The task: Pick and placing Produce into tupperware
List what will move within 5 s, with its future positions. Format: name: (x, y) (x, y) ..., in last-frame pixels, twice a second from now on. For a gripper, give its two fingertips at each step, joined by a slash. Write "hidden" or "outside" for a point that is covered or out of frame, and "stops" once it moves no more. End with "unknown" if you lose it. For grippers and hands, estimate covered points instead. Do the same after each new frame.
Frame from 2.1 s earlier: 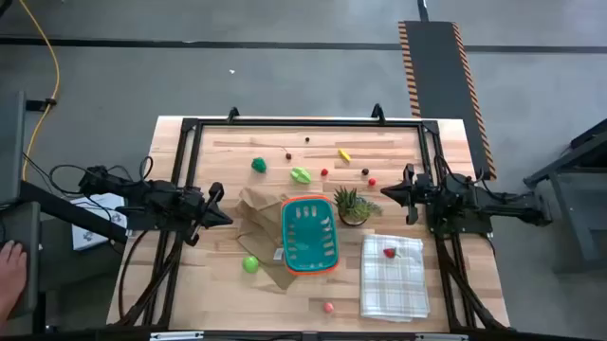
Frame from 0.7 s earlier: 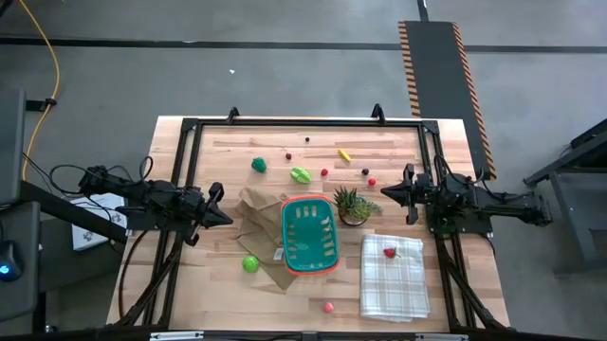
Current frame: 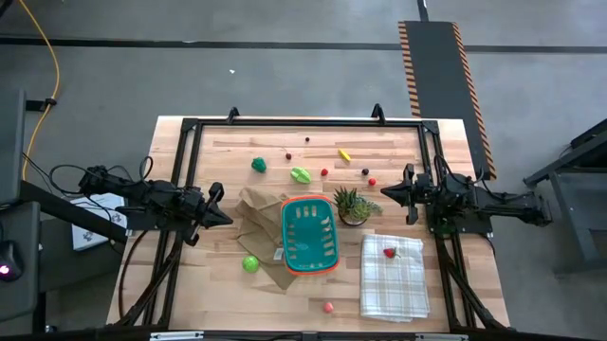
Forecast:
robot's left gripper: (232, 223)/(232, 223) (232, 223)/(232, 223) (233, 218)/(233, 218) (234, 194)/(234, 194) (232, 174)/(232, 174) (233, 181)/(233, 181) (235, 187)/(235, 187) stops
robot's right gripper: (379, 191)/(379, 191) (379, 190)/(379, 190) (380, 186)/(380, 186) (404, 154)/(404, 154) (390, 142)/(390, 142) (381, 174)/(381, 174) (396, 218)/(396, 218) (401, 255)/(407, 250) (390, 253)/(397, 240) (385, 255)/(394, 240) (385, 257)/(393, 241)

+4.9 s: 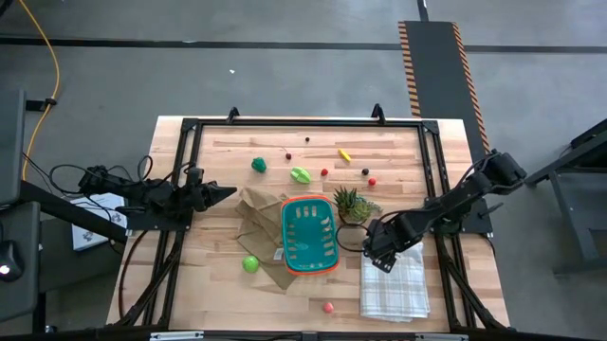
red strawberry: hidden hidden hidden hidden hidden hidden hidden (379, 232) (395, 200) (413, 161) (417, 138)
robot's right gripper: (385, 256)/(393, 241) (385, 260)/(393, 245) (387, 262)/(395, 246) (387, 259)/(393, 247) (387, 257)/(391, 249) (388, 258)/(391, 250) (381, 256)/(384, 248) (379, 242)/(382, 235) (387, 207)/(384, 199) (415, 164)/(412, 154) (417, 144)/(416, 133)

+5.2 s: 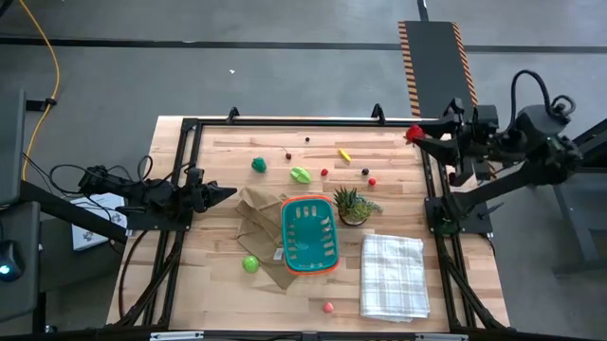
red strawberry: (414, 134) (385, 144) (356, 154) (331, 166) (323, 188) (316, 209) hidden hidden hidden hidden hidden
robot's right gripper: (411, 138)/(411, 127) (382, 135)/(383, 124) (348, 151)/(348, 142) (328, 173)/(328, 164) (319, 197)/(319, 188) (315, 217)/(315, 208) (316, 231)/(316, 223) (314, 238)/(314, 230) (311, 239)/(311, 231) (310, 242)/(310, 234) (311, 244)/(311, 236)

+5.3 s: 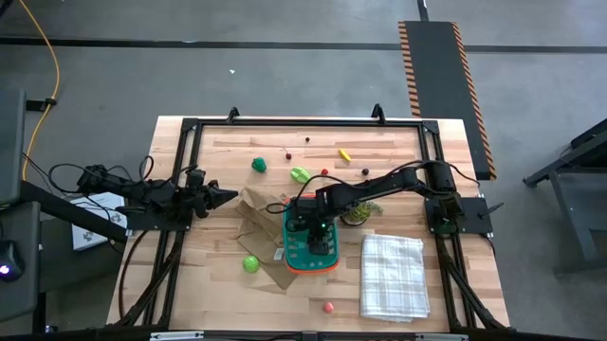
robot's left gripper: (238, 194)/(238, 194) (238, 194)/(238, 194) (226, 177)/(226, 177) (197, 143)/(197, 143) (197, 116)/(200, 126) (204, 133)/(210, 148) (221, 189)/(222, 204) (219, 227)/(219, 240) (228, 233)/(231, 252) (240, 234)/(240, 252) (232, 244)/(233, 264)
robot's right gripper: (311, 246)/(310, 235) (302, 229)/(302, 219) (305, 198)/(304, 186) (331, 174)/(332, 163) (356, 158)/(357, 154) (381, 167)/(381, 167) (373, 199)/(373, 199) stops

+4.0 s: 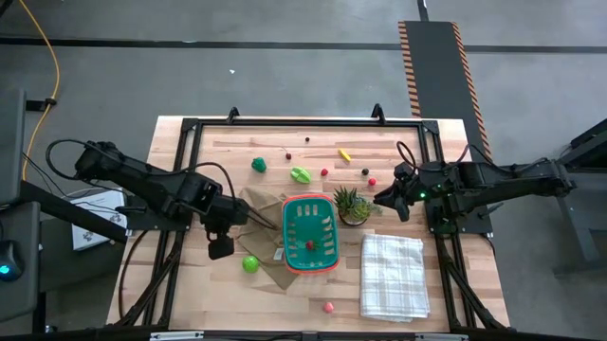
robot's left gripper: (228, 233)/(231, 252) (240, 234)/(240, 252) (232, 244)/(233, 264) (238, 247)/(240, 269) (244, 253)/(247, 274) (243, 253)/(246, 273) (250, 251)/(254, 270) (250, 251)/(253, 271) (249, 255)/(250, 274) stops

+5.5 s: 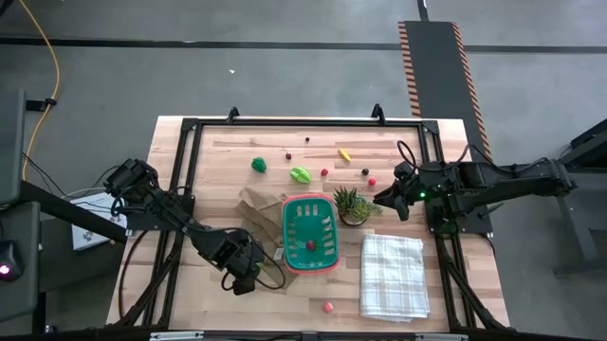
round green fruit: (253, 264) (253, 264) (253, 264) (253, 264) (253, 264) (253, 264) (253, 264) (255, 265) (257, 267) hidden (303, 228)
robot's left gripper: (251, 256)/(254, 276) (251, 256)/(254, 275) (251, 257)/(254, 274) (251, 258)/(254, 273) (251, 258)/(253, 273) (251, 259)/(253, 273) (251, 259)/(253, 273) (252, 261)/(254, 276) (255, 264)/(257, 280) (268, 261)/(270, 278) (296, 230)/(299, 247)

